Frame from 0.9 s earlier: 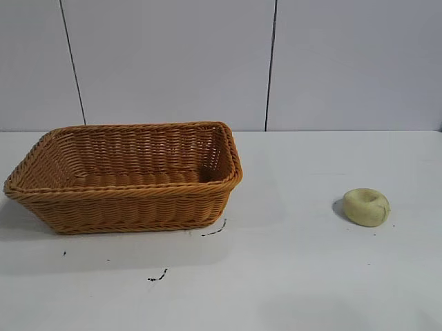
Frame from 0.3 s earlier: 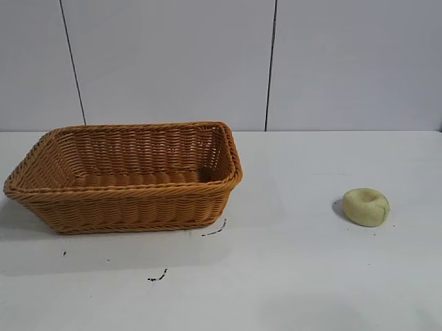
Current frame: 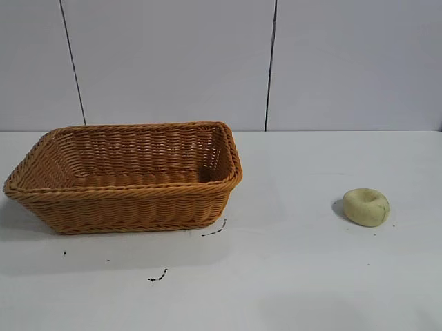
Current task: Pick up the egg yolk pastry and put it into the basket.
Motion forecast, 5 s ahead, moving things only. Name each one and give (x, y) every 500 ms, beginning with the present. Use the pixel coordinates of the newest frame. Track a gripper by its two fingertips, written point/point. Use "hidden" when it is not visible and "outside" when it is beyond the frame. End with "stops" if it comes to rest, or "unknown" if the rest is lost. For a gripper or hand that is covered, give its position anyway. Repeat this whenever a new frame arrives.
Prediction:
pale yellow egg yolk pastry: (366, 207) (366, 207) (366, 207) (366, 207) (366, 207) (368, 207) (376, 148) (334, 76) (204, 82) (142, 136) (141, 168)
black robot gripper: outside outside (428, 169)/(441, 169) (358, 171)/(429, 171) (341, 212)/(406, 212) (357, 213)/(391, 207) (367, 155)/(395, 146) (325, 83)/(353, 71) (197, 91)/(221, 78) (134, 146)/(157, 133) (147, 145)/(182, 134)

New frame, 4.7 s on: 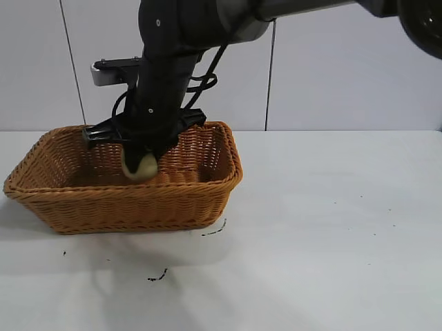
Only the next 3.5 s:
pale yellow egg yolk pastry: (139, 161) (141, 171) (142, 179) stops
black robot gripper: (132, 172)/(155, 160) (155, 130)/(198, 120) (198, 95)/(256, 88) (304, 84)/(360, 84) (362, 78)/(428, 82) outside outside outside

